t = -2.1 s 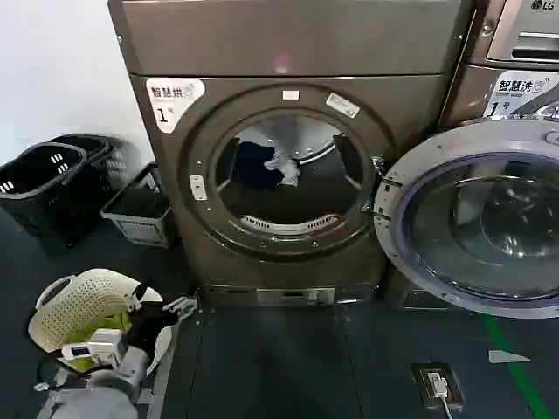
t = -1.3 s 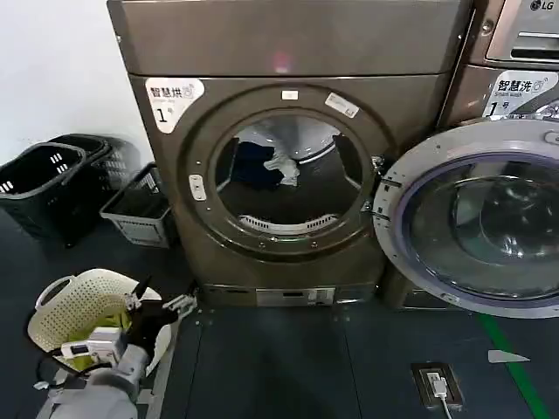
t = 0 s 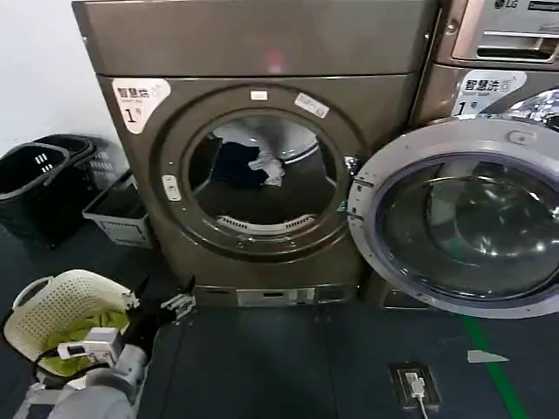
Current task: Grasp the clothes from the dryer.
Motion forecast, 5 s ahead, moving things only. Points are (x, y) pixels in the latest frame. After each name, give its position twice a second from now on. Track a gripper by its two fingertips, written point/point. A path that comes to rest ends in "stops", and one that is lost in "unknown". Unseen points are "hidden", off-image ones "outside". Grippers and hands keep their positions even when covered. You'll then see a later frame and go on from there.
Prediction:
robot's left gripper: (160, 268)/(195, 268) (161, 268)/(196, 268) (162, 268)/(196, 268) (162, 267)/(196, 268) (166, 264)/(200, 266) (170, 260)/(203, 262) (170, 258)/(203, 260) (173, 255)/(207, 258) stops

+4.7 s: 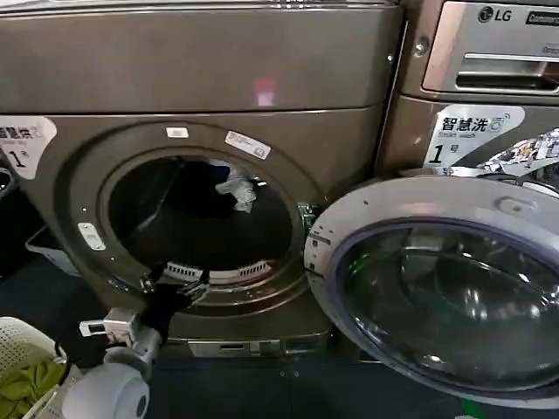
robot's left gripper: (176, 254)/(209, 257) (176, 253)/(209, 256) (176, 253)/(209, 255) (175, 252)/(208, 254) (175, 252)/(208, 255) (178, 241)/(210, 243) (194, 219)/(223, 220) (208, 195)/(235, 197) (218, 178)/(243, 180) (226, 172)/(249, 177) (243, 178)/(262, 188)

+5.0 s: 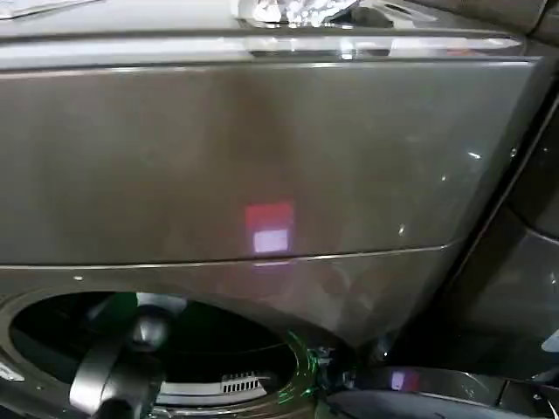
robot's left gripper: (243, 178)/(262, 188) (249, 190)/(262, 208) (243, 203)/(248, 224) (237, 222)/(239, 243) (224, 239)/(223, 261) (215, 262)/(215, 266) (214, 262)/(214, 262) (218, 260)/(218, 260) (242, 241)/(242, 241) (259, 210)/(259, 210) (253, 183)/(253, 183)

